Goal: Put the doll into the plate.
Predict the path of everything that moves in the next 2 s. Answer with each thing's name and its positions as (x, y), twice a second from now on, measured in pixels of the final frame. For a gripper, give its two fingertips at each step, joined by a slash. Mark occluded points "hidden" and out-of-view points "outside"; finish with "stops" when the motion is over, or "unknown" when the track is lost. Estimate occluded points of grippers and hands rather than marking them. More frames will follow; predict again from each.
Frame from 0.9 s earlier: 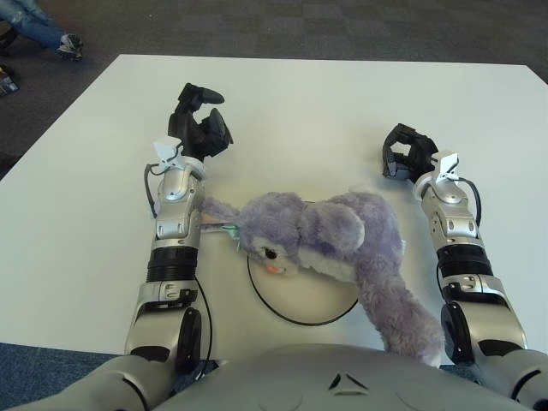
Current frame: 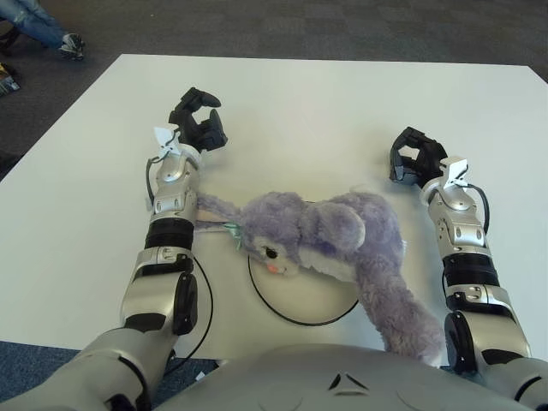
left gripper: (213, 110)/(220, 104) (221, 118)/(229, 114) (224, 122)/(234, 119) (221, 122)/(232, 119) (219, 122)/(229, 119)
right gripper: (402, 158)/(394, 178) (406, 160)/(399, 180) (410, 162)/(402, 182) (413, 162)/(403, 182) (415, 162)/(405, 182)

